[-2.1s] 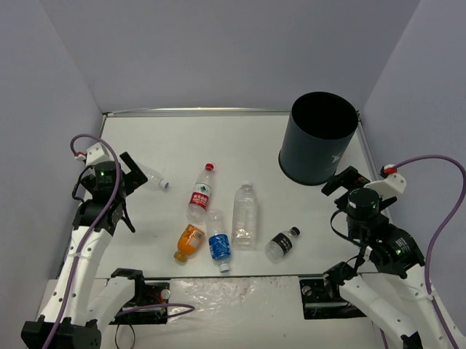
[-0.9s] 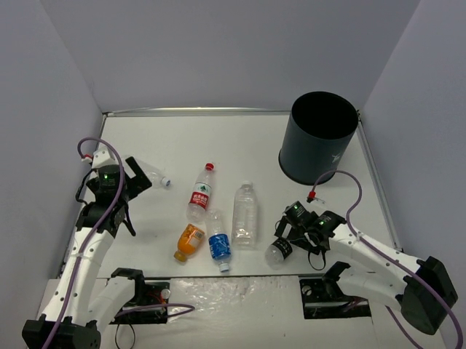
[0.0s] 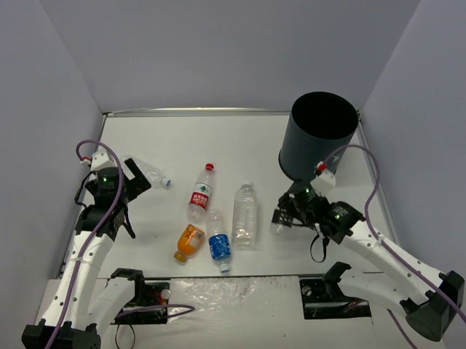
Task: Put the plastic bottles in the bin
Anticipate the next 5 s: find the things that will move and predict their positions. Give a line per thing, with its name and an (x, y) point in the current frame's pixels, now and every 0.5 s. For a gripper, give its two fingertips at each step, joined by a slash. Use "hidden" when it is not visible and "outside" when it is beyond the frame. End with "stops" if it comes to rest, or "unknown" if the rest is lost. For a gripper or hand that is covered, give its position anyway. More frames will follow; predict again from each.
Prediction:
small black-label bottle: (283, 216) (341, 118) hidden hidden hidden hidden hidden hidden hidden hidden hidden
large clear bottle with white cap: (245, 216) (245, 216) (245, 216) (245, 216) (245, 216) (245, 216) (249, 202) (252, 150) (336, 93) hidden (312, 135)
robot's left gripper: (117, 192)/(142, 177) (117, 192)/(142, 177) (120, 193)/(145, 179) (124, 192)/(149, 178) (127, 191)/(152, 179) (129, 194)/(154, 182) (128, 195)/(153, 183) (132, 194)/(156, 183) (141, 193)/(166, 184) (156, 193)/(181, 189) (185, 190)/(208, 192)
robot's right gripper: (282, 200)/(292, 206) (357, 100)/(368, 108) (330, 105)/(354, 116) (266, 114)/(297, 116) (222, 191)/(249, 185) (232, 198)/(257, 193) (242, 206)/(264, 204) (242, 143)/(267, 145) (349, 61)/(376, 74) (337, 83)/(365, 91) (325, 96)/(358, 108)

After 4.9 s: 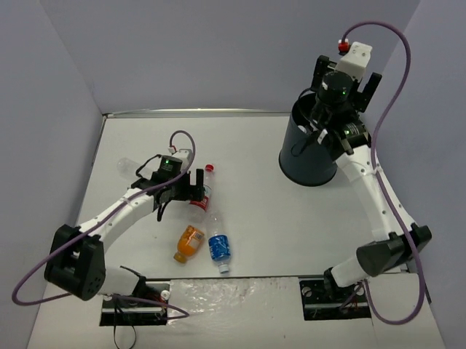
red-label bottle: (201, 194) (200, 193) (206, 187) (218, 187) (235, 172) (318, 102) (328, 112) (325, 118) stops
robot's left gripper: (180, 191)/(204, 193) (196, 190)/(208, 191) (205, 171)/(213, 173) (232, 175)/(238, 181) (220, 168)/(237, 184) (183, 179)/(209, 183) (155, 203)/(183, 199) (155, 210)/(183, 205) (174, 232)/(200, 231) (142, 195)/(166, 181) (127, 178)/(144, 160)
robot's right gripper: (332, 76)/(366, 87) (301, 138)/(329, 148) (274, 147)/(298, 154) (222, 157)/(243, 159) (229, 150)/(239, 152) (328, 76)/(340, 83) (341, 76)/(368, 87) (344, 69)/(377, 81) (312, 105)/(341, 114) (305, 118)/(332, 126) (309, 119)/(337, 127)

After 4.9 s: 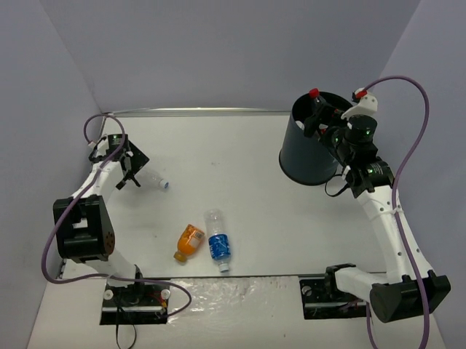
clear bottle with blue-white cap: (142, 173) (158, 161) (174, 149) (200, 140) (215, 142) (314, 87) (330, 92) (324, 124) hidden hidden hidden
blue-label bottle: (218, 240) (218, 240) (218, 240) (218, 240) (218, 240) (218, 240) (218, 240) (218, 240) (218, 240) (220, 240) (228, 227)
robot's left gripper: (126, 182)/(144, 164) (134, 172)/(147, 159) (152, 152)/(161, 144) (194, 131)/(205, 126) (194, 139)/(217, 131) (164, 148)/(191, 141) (183, 192)/(207, 192) (194, 208)/(219, 212) (199, 209)/(225, 211) (205, 215)/(226, 217) (220, 198)/(236, 199)
robot's right gripper: (307, 120)/(334, 128) (310, 120)/(338, 128) (246, 156)/(271, 150) (200, 174)/(222, 162) (201, 162)/(215, 157) (299, 99)/(318, 102) (319, 105)/(337, 100) (321, 98)/(351, 90) (339, 86)/(376, 86) (330, 93)/(366, 94) (303, 122)/(332, 118)

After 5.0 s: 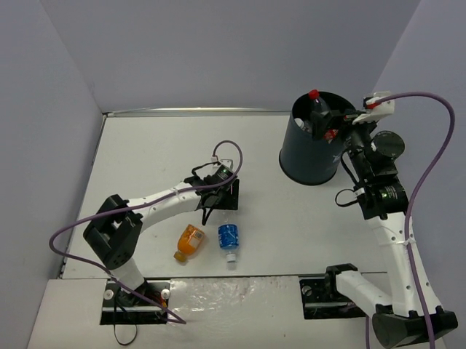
blue-label bottle: (228, 230) (233, 189) (234, 185) (237, 178) (310, 106) (327, 91) (330, 109) (336, 124) stops
orange bottle: (189, 243) (189, 243) (189, 243) (189, 243) (189, 243) (189, 243) (189, 243) (189, 243) (192, 233) (201, 208) (216, 176)
robot's left gripper: (218, 204)/(234, 205) (217, 161)/(234, 159) (216, 158)/(233, 156) (206, 152)/(234, 149) (160, 163)/(188, 161) (178, 207)/(202, 212) (186, 218)/(208, 226) (185, 221)/(209, 231) (190, 229)/(202, 233) (198, 192)/(213, 194) (208, 160)/(223, 159)
robot's right gripper: (312, 113)/(344, 110) (264, 175)/(283, 167) (222, 193)/(241, 181) (219, 182)/(229, 175) (325, 79)/(342, 79) (312, 95)/(326, 89) (306, 105)/(327, 93) (311, 94)/(336, 81) (310, 97)/(335, 84) (275, 133)/(297, 119) (226, 200)/(240, 179)

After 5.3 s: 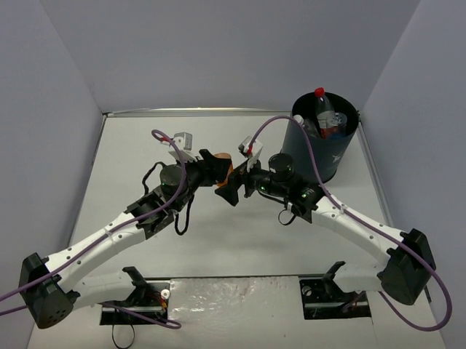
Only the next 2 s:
orange bottle: (223, 172) (240, 152) (295, 122) (319, 122) (325, 123)
robot's left gripper: (216, 161)/(229, 160) (201, 156)/(226, 154) (141, 159)/(167, 148) (134, 173)/(162, 162) (128, 181)/(157, 170)
robot's right gripper: (215, 190)/(231, 171) (224, 166)/(237, 157) (312, 86)/(331, 87) (307, 100)/(337, 102) (341, 148)/(369, 163)

